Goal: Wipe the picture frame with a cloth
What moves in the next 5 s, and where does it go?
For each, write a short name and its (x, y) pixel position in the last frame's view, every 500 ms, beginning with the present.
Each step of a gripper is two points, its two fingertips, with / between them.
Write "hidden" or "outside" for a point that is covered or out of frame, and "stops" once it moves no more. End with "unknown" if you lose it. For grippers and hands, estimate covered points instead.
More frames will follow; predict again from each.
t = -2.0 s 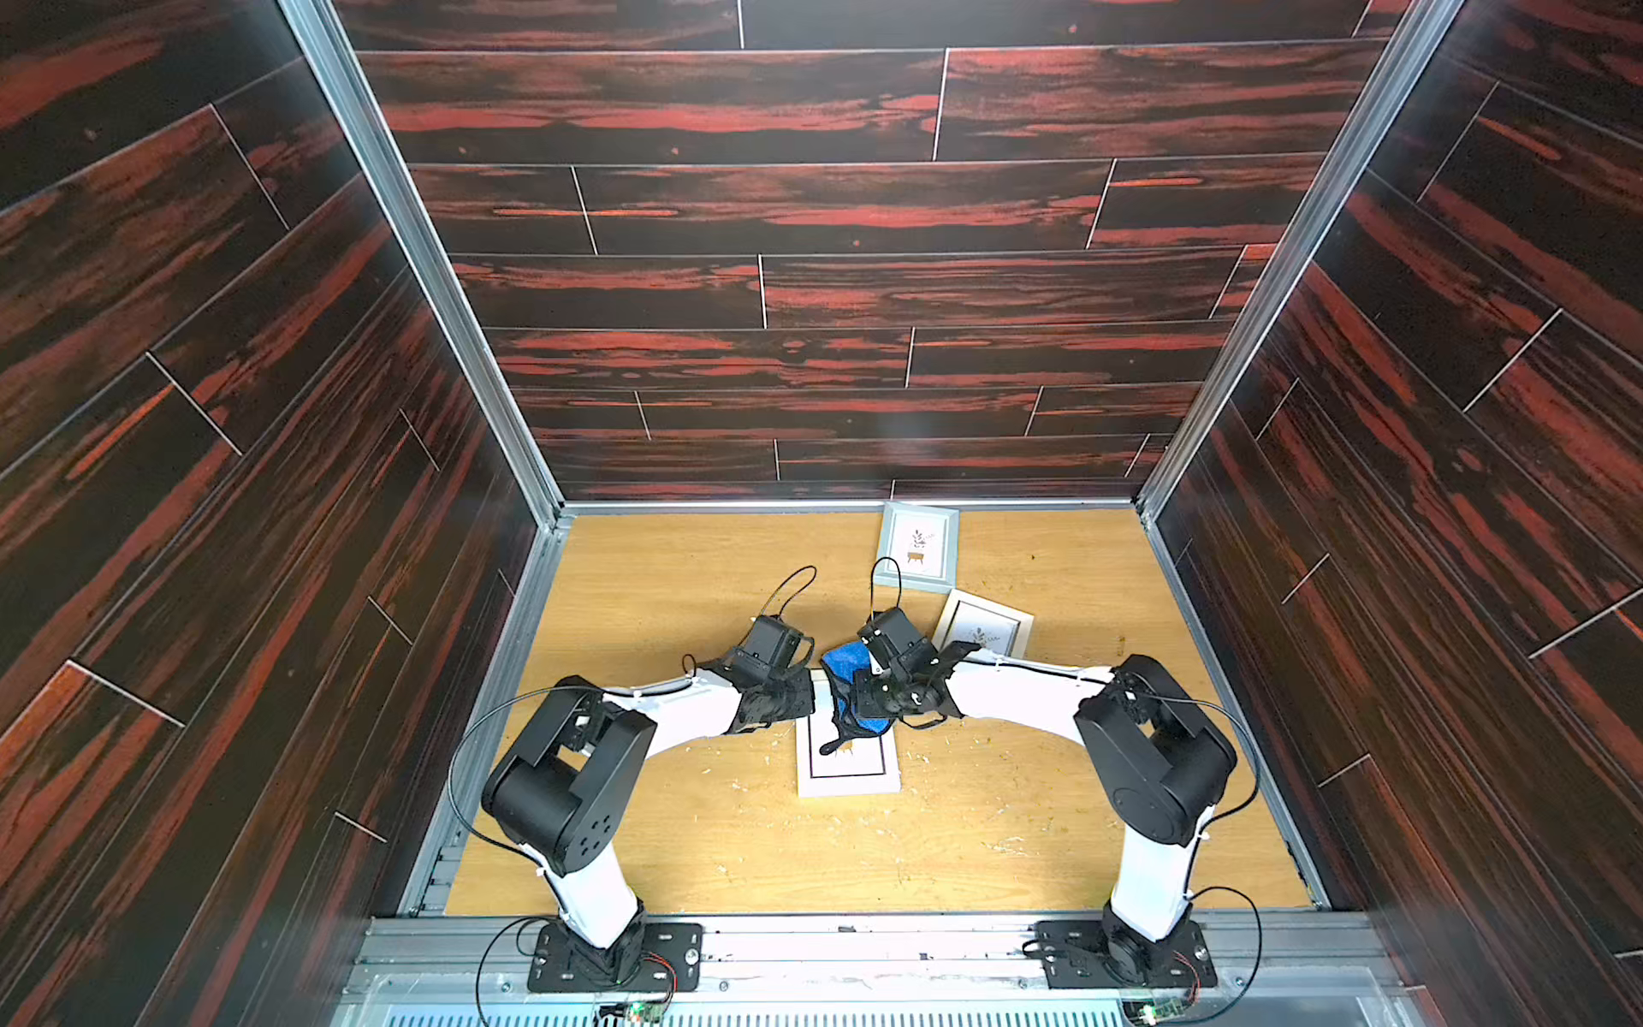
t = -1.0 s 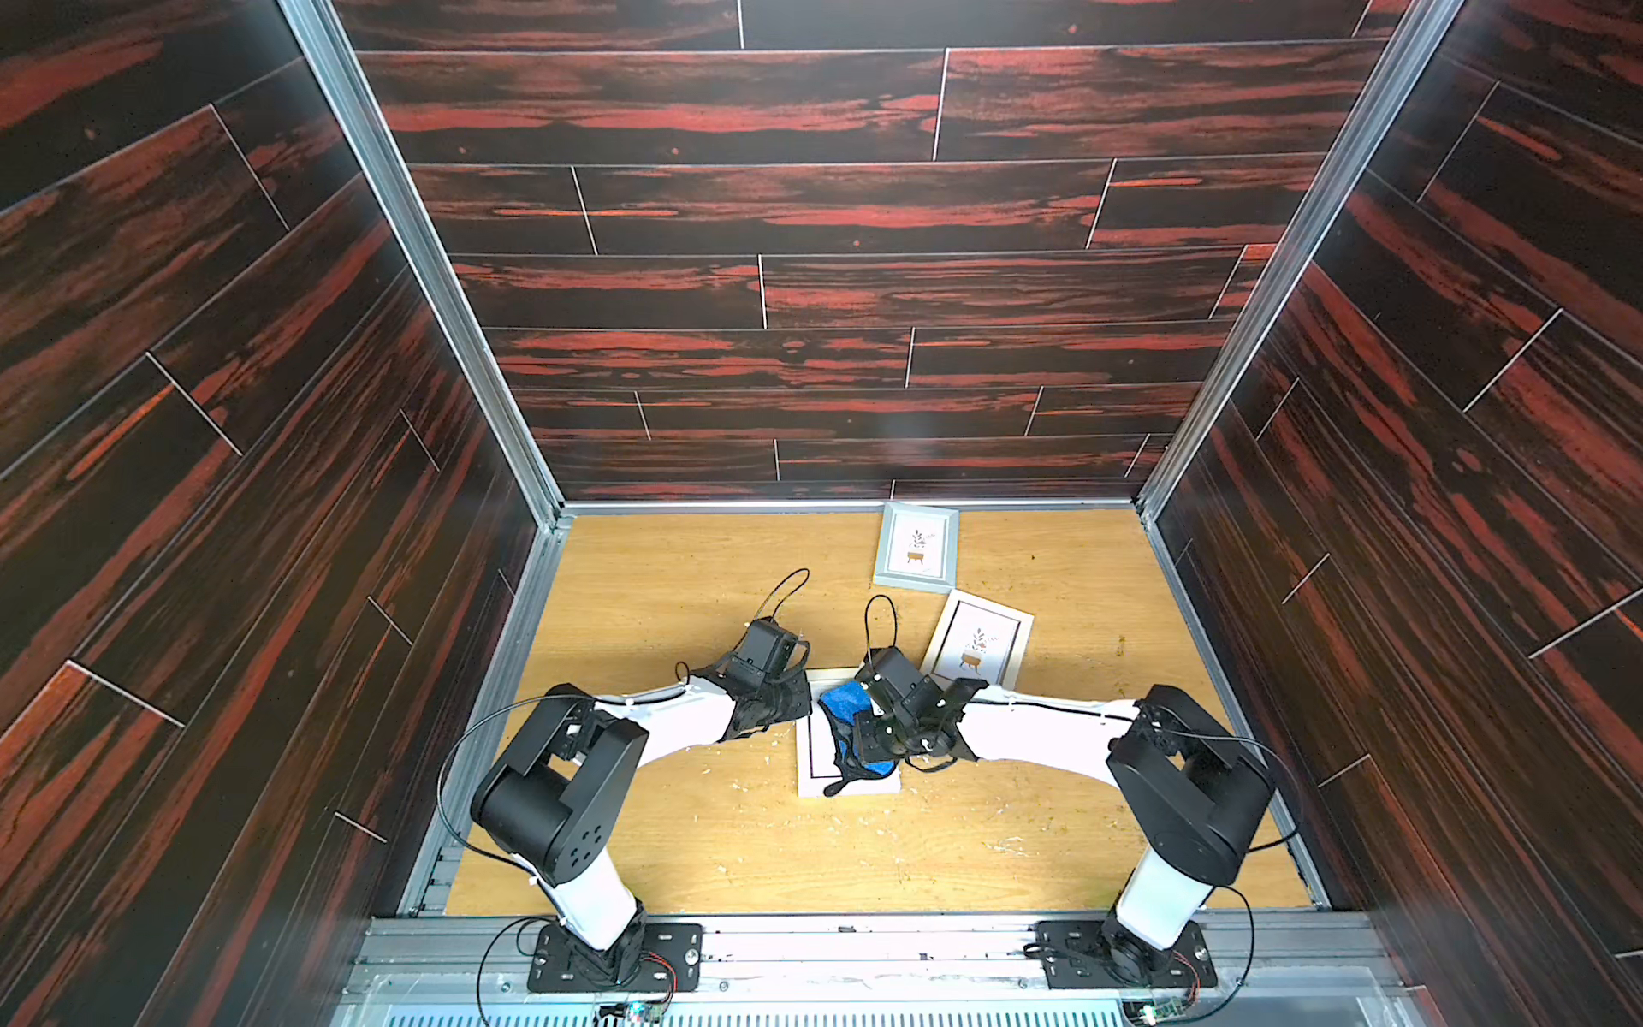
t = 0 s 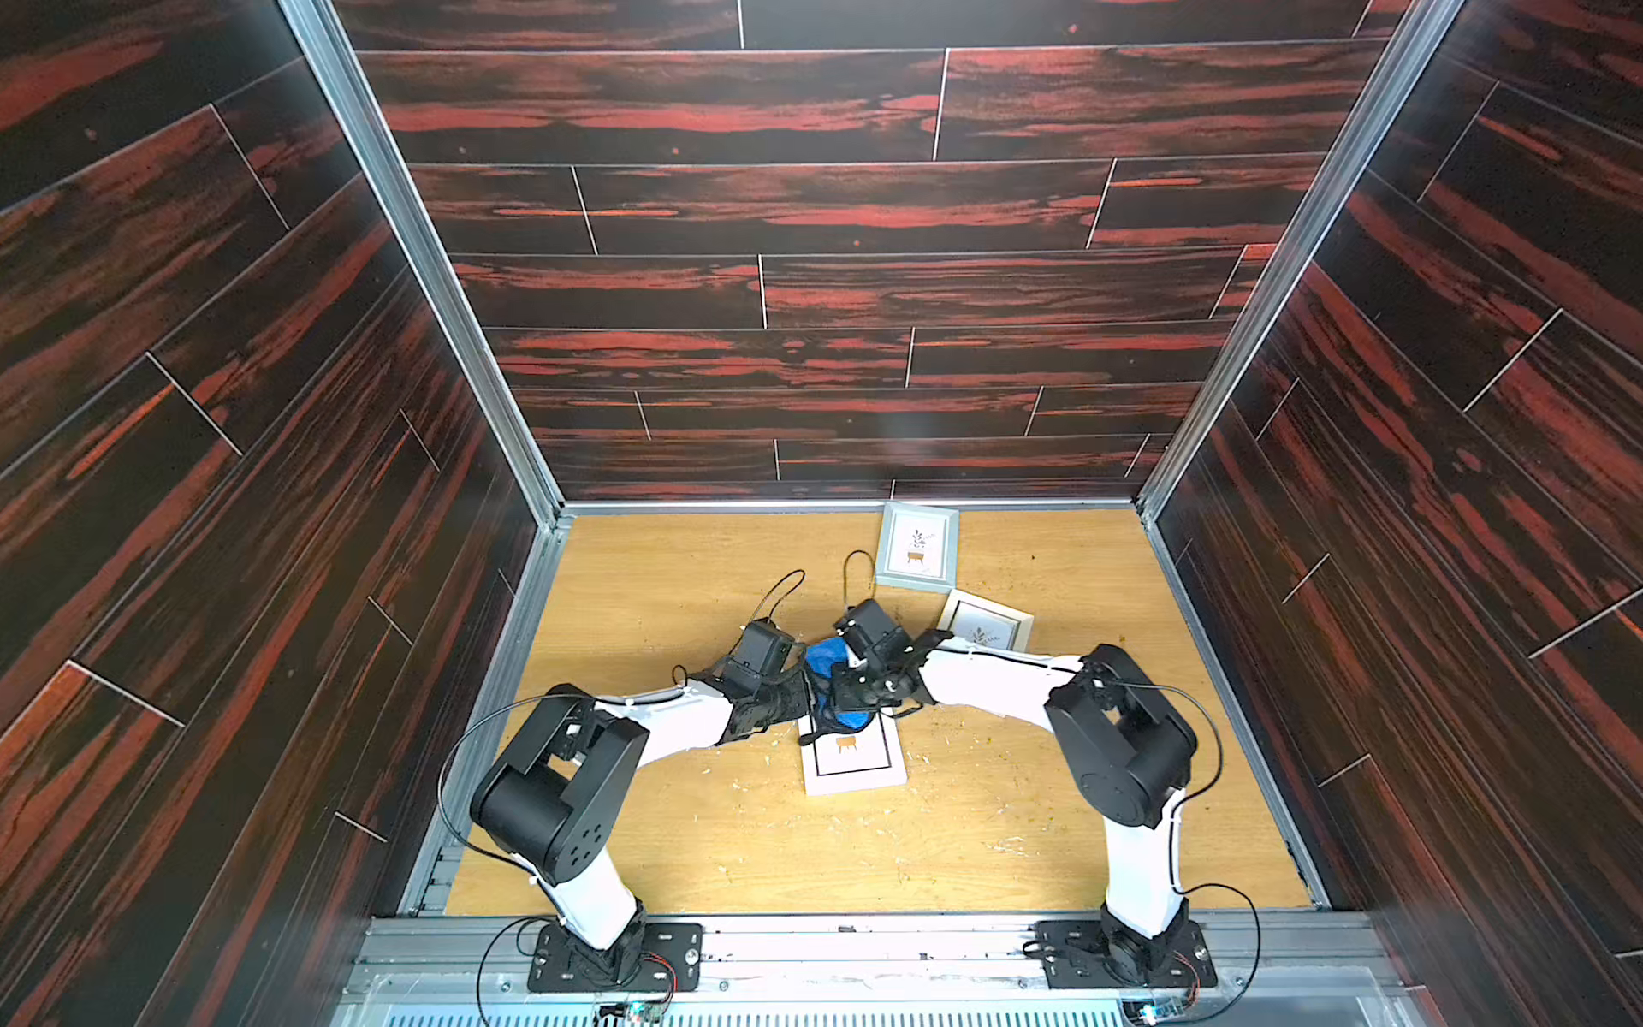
blue cloth: (837, 686) (845, 682) (853, 678) (857, 679) (845, 697) (861, 690) (881, 689) (867, 691) (859, 682) stops
robot's right gripper: (840, 696)/(843, 696) (829, 692)/(832, 692) (825, 691)/(827, 691) (833, 689)/(835, 690) (868, 702)/(871, 702) (852, 705)/(855, 705) (881, 699)/(884, 700) (868, 699)/(872, 699) (860, 694)/(863, 694) (838, 684)/(841, 685) (857, 734)/(860, 734)

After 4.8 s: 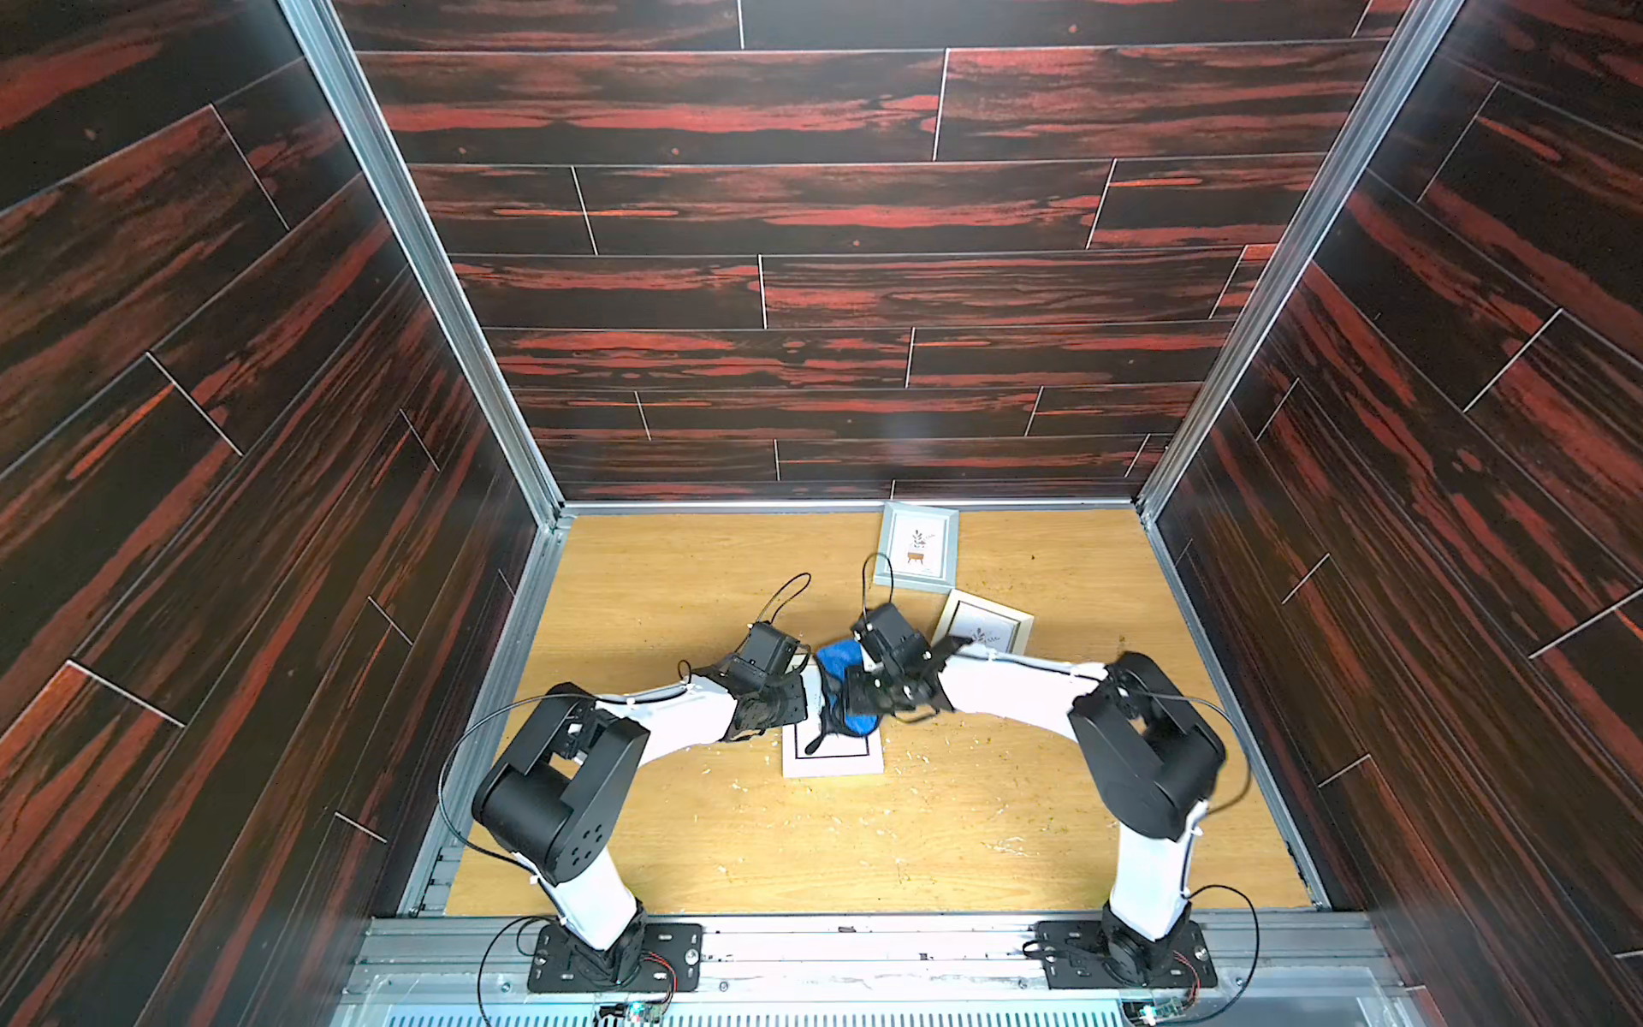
blue cloth: (850, 688) (850, 668) (846, 666) (843, 718) (852, 709) (842, 707) (839, 695) (829, 685) (823, 678) (820, 671) (833, 662)
robot's right gripper: (851, 699)/(854, 699) (849, 678)/(852, 678) (852, 687)/(855, 686) (838, 734)/(841, 734) (851, 720)/(854, 720) (848, 718)/(851, 718) (837, 708)/(840, 708) (838, 689)/(841, 689) (840, 682)/(843, 683) stops

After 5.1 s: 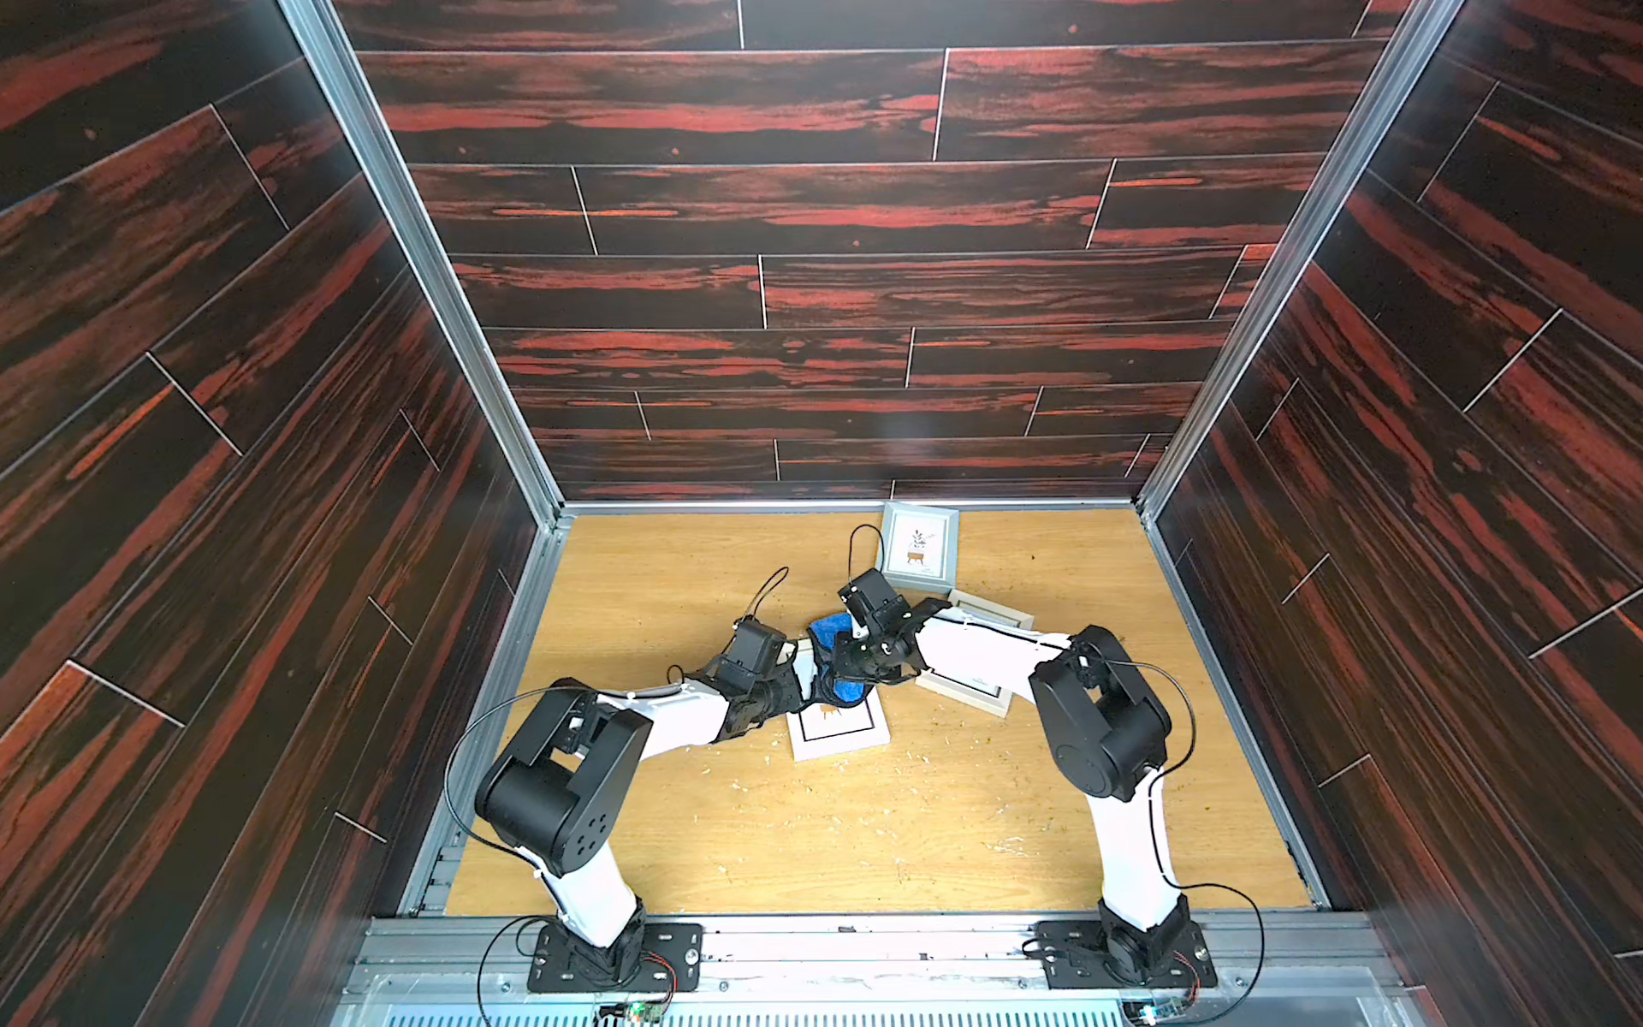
blue cloth: (839, 660) (839, 658) (823, 664) (848, 675) (853, 657) (853, 678) (854, 698) (846, 715) (838, 715) (840, 708) (863, 673)
robot's right gripper: (840, 671)/(843, 671) (841, 665)/(844, 666) (830, 668)/(833, 668) (855, 698)/(858, 699) (854, 652)/(857, 652) (872, 708)/(875, 708) (870, 729)/(873, 728) (831, 732)/(834, 731) (848, 718)/(851, 718) (851, 714)/(854, 714) (860, 682)/(863, 683)

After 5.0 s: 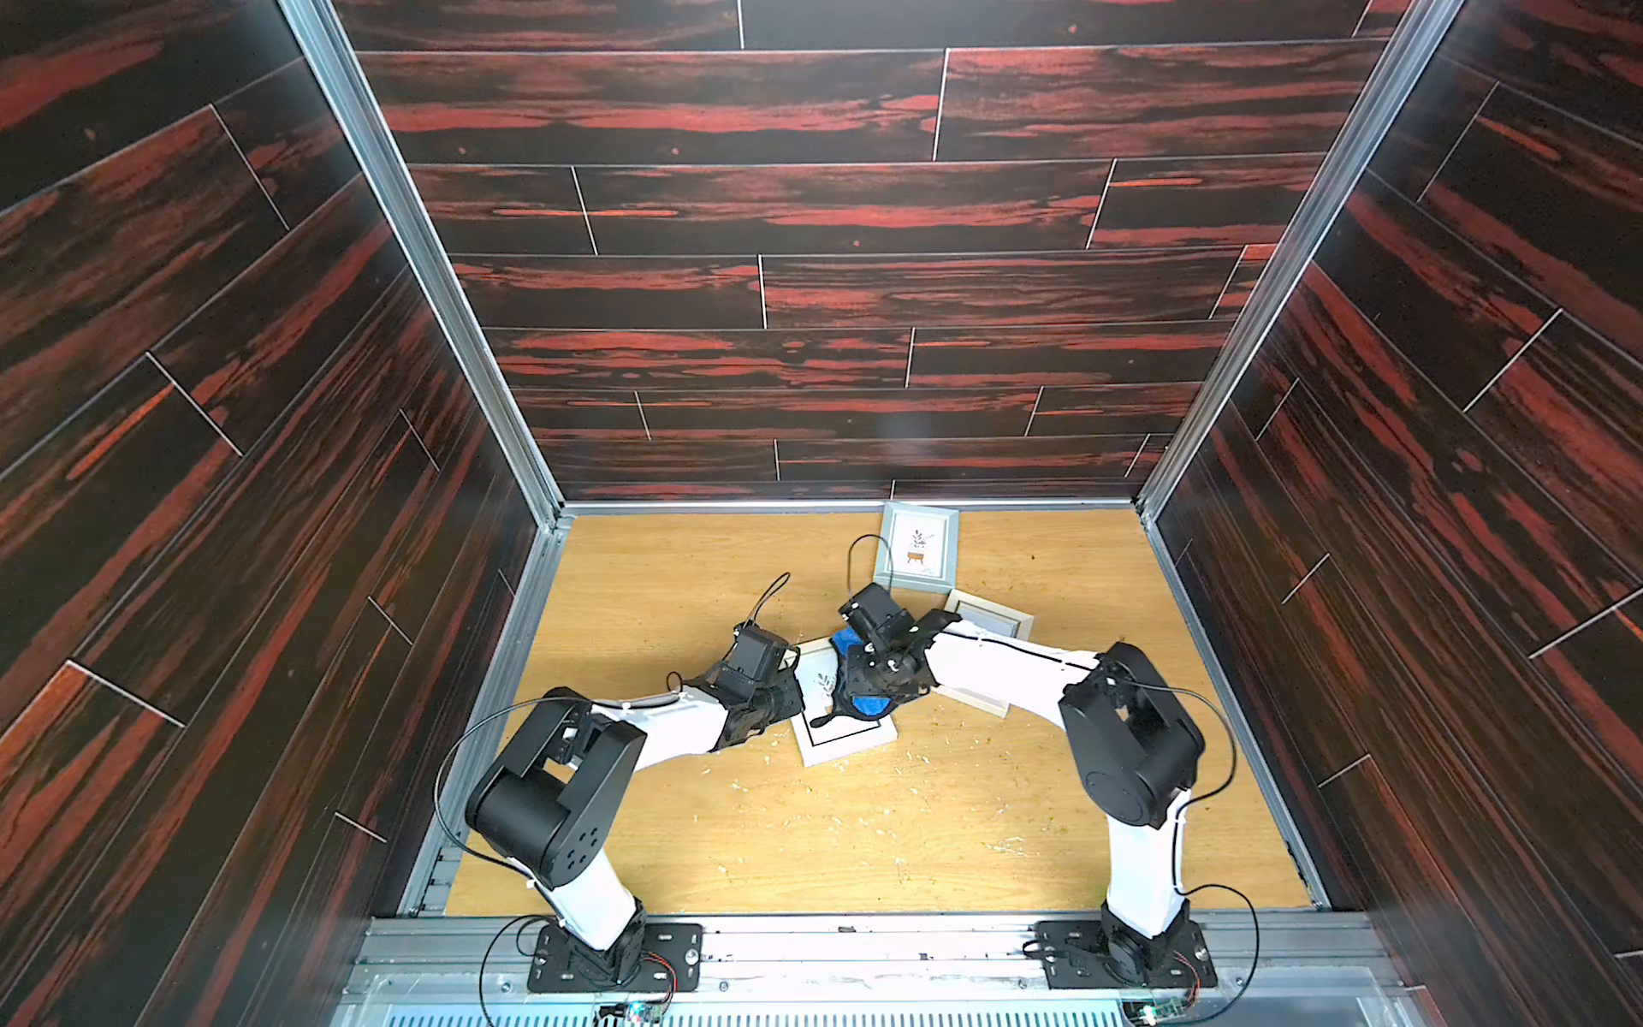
blue cloth: (863, 673) (854, 671) (846, 669) (847, 666) (857, 663) (868, 661) (860, 668) (846, 680) (801, 663) (792, 684) (794, 701)
robot's left gripper: (785, 698)/(798, 694) (791, 698)/(803, 694) (793, 697)/(805, 693) (793, 696)/(806, 693) (773, 693)/(804, 689) (770, 669)/(808, 672) (825, 662)/(860, 682) (856, 670)/(858, 672) (800, 642)/(808, 643) (791, 666)/(800, 666) (803, 671)/(810, 670)
robot's right gripper: (860, 682)/(863, 683) (848, 669)/(851, 669) (861, 661)/(864, 661) (870, 679)/(873, 680) (888, 690)/(891, 690) (877, 678)/(879, 677) (853, 691)/(856, 690) (840, 702)/(842, 700) (864, 684)/(891, 675) (890, 704)/(919, 704) (877, 711)/(902, 711)

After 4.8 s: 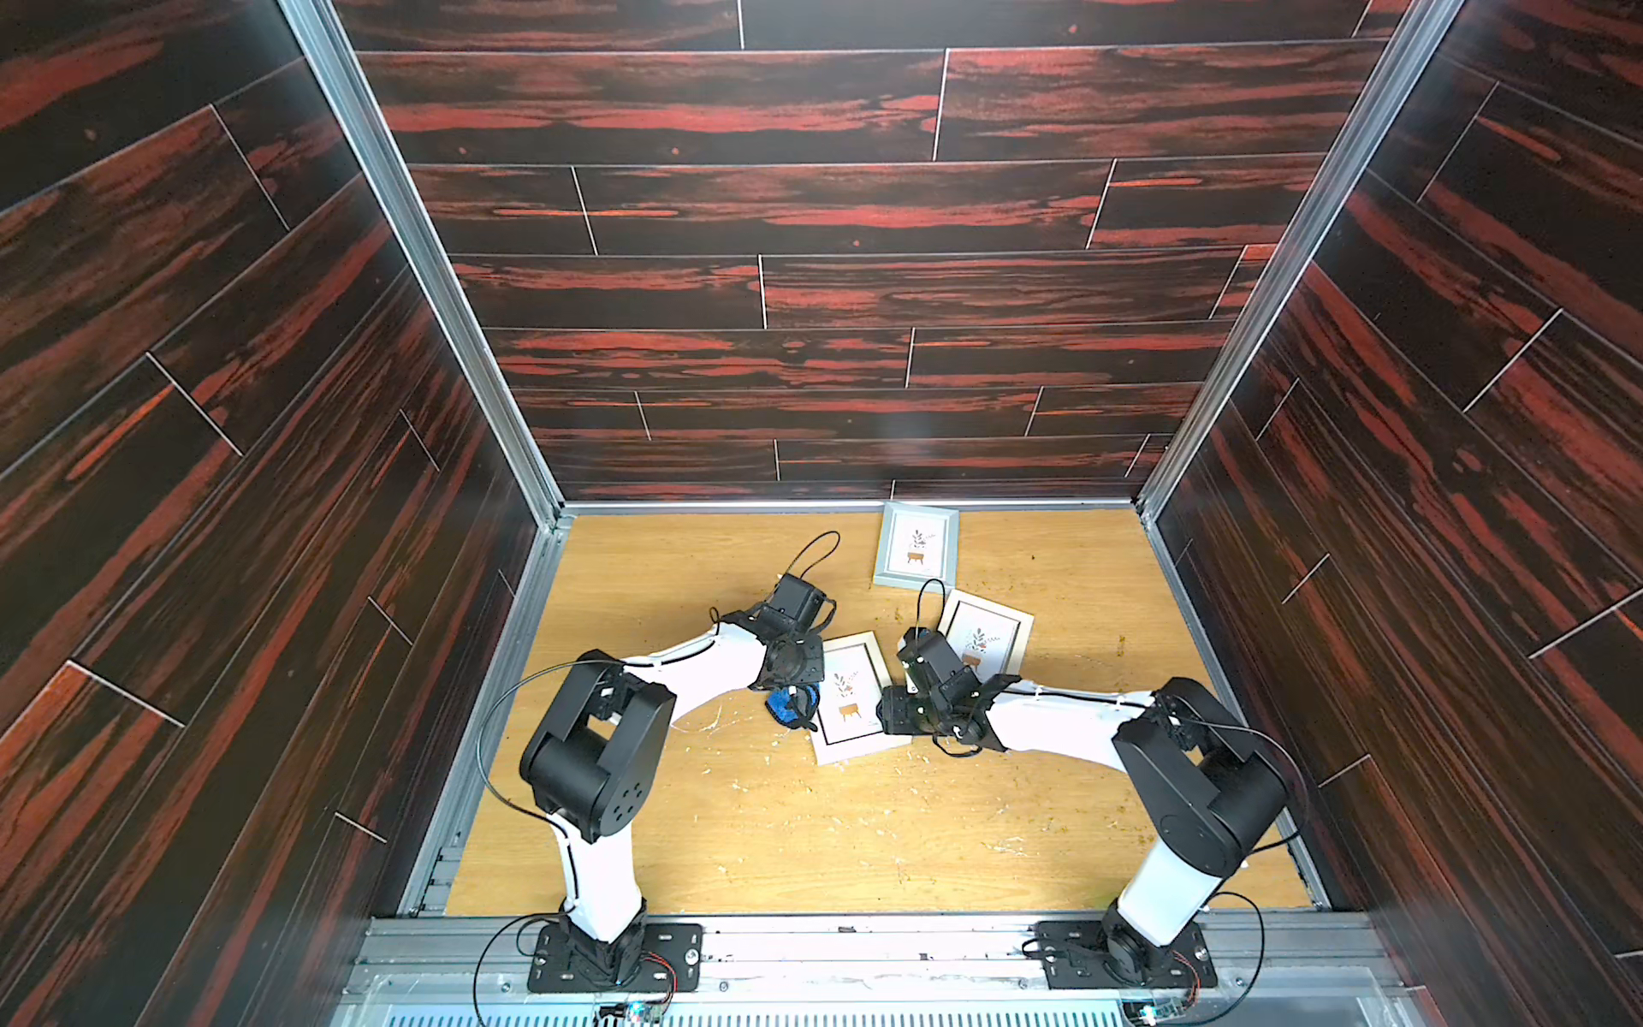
blue cloth: (793, 698) (796, 706) (793, 678) (802, 690) (810, 702) (819, 714) (818, 732) (815, 747) (807, 747) (815, 746) (834, 745)
robot's left gripper: (801, 670)/(809, 669) (809, 679)/(817, 679) (800, 653)/(808, 653) (828, 669)/(835, 668) (794, 665)/(802, 662) (824, 684)/(832, 683) (804, 707)/(812, 706) (813, 714)/(821, 712) (803, 712)/(810, 710) (799, 670)/(806, 668) (839, 730)/(846, 728)

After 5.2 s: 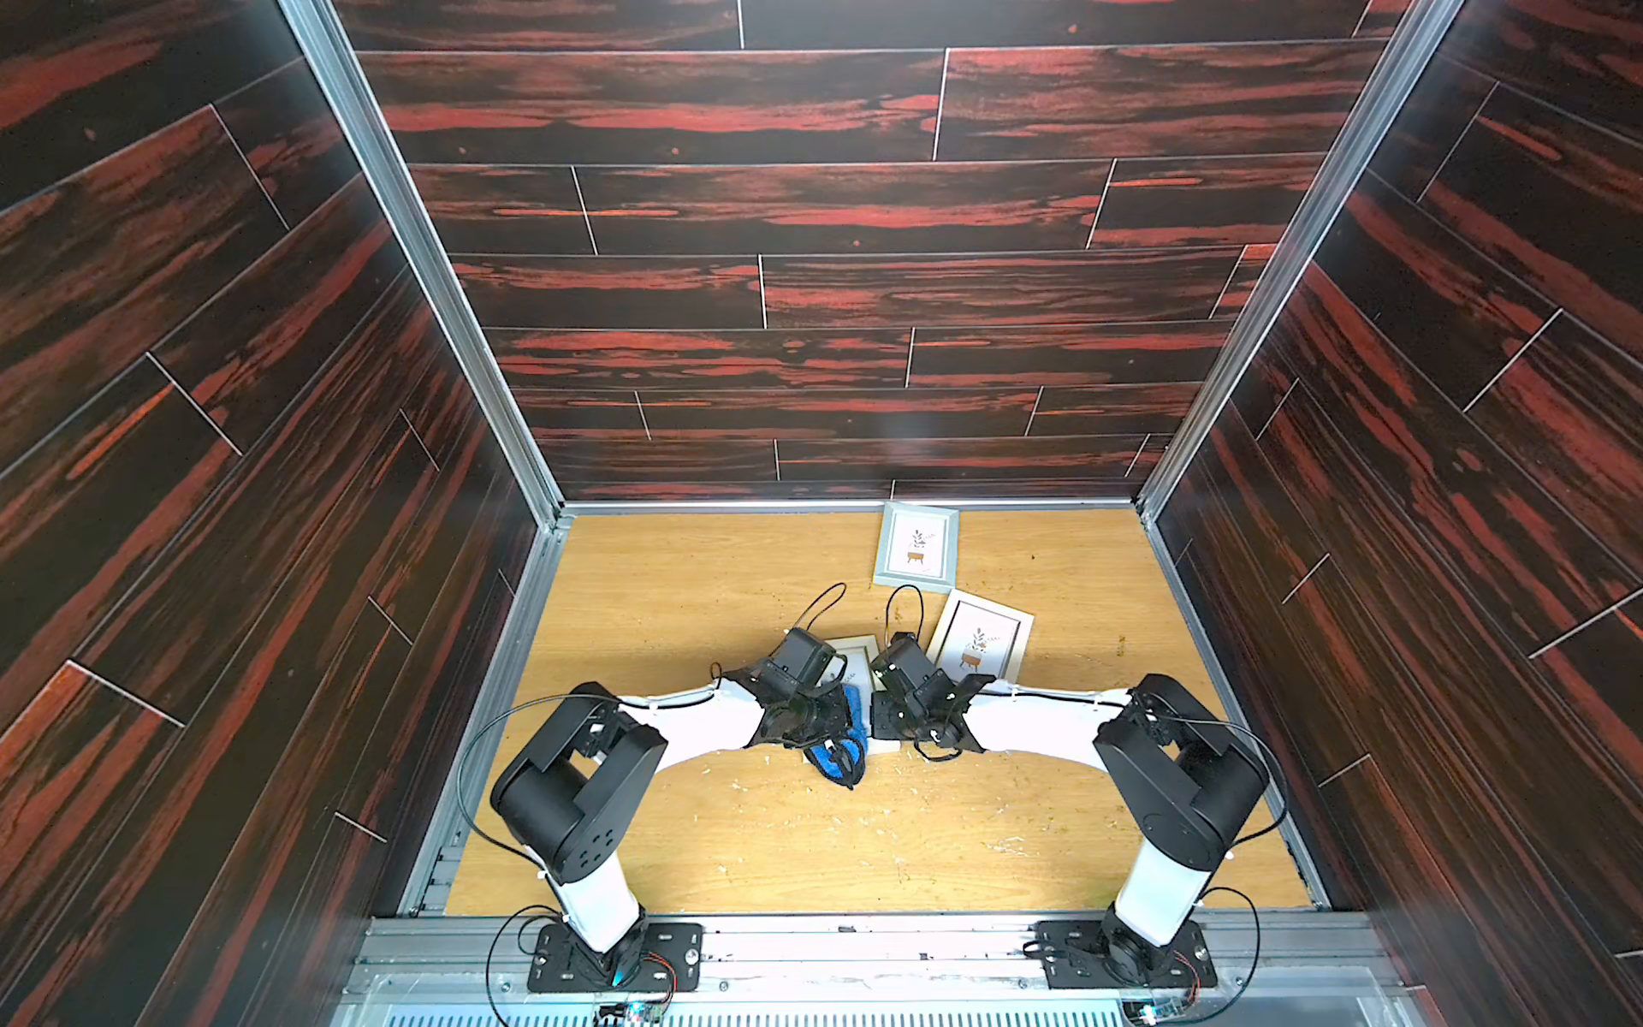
blue cloth: (839, 745) (816, 748) (819, 721) (842, 688) (854, 676) (855, 671) (812, 680) (838, 717) (842, 724) (839, 732) (823, 721)
robot's left gripper: (843, 726)/(849, 723) (839, 729)/(846, 727) (822, 701)/(829, 699) (830, 665)/(837, 663) (857, 658)/(864, 656) (837, 652)/(844, 650) (793, 655)/(801, 653) (839, 700)/(847, 698) (823, 707)/(829, 703) (842, 715)/(849, 713) (825, 723)/(832, 721)

